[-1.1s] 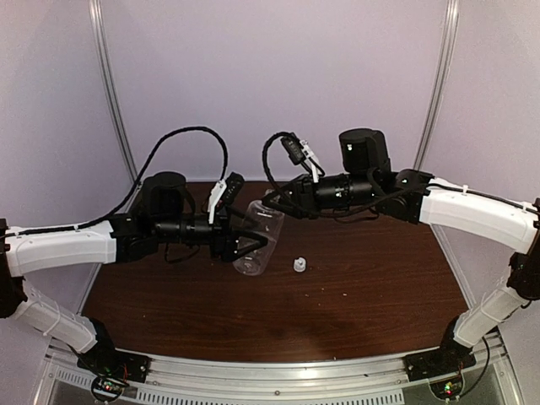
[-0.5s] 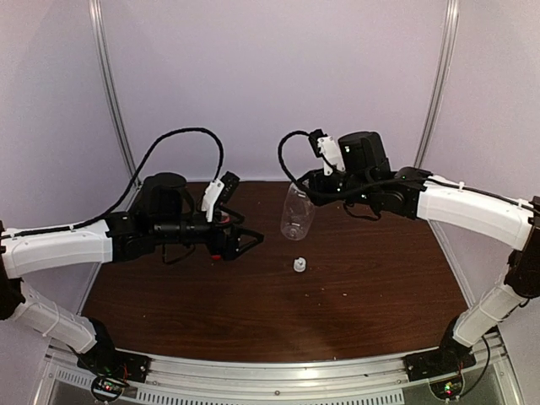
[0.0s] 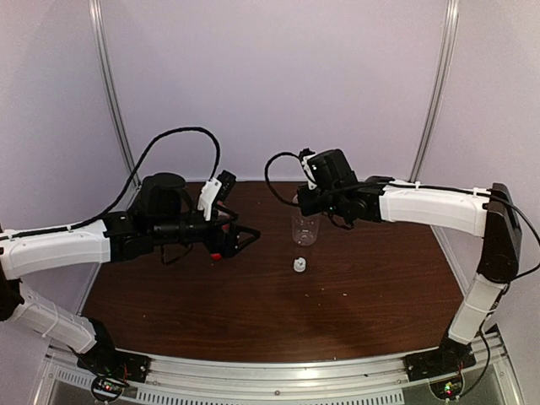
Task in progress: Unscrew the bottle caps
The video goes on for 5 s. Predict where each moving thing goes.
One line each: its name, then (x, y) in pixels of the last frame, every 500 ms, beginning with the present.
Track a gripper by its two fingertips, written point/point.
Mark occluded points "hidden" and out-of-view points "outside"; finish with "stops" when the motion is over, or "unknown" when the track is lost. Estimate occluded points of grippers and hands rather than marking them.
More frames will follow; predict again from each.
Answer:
robot's left gripper: (238, 217)/(259, 235) (235, 217)/(257, 235) (235, 217)/(257, 235) (235, 217)/(257, 235) (234, 216)/(256, 234) (215, 208)/(241, 225) (176, 190)/(206, 199) (153, 182)/(183, 188) (144, 183)/(173, 191) (150, 188)/(178, 197) (150, 188)/(178, 197)
robot's right gripper: (301, 195)/(311, 192) (301, 200)/(311, 198) (304, 205)/(313, 203) (300, 206)/(317, 203) (295, 201)/(322, 197) (314, 184)/(348, 180) (357, 185)/(390, 182) (379, 183)/(411, 180) (387, 190)/(419, 188) (392, 187)/(424, 185) (390, 191)/(421, 188)

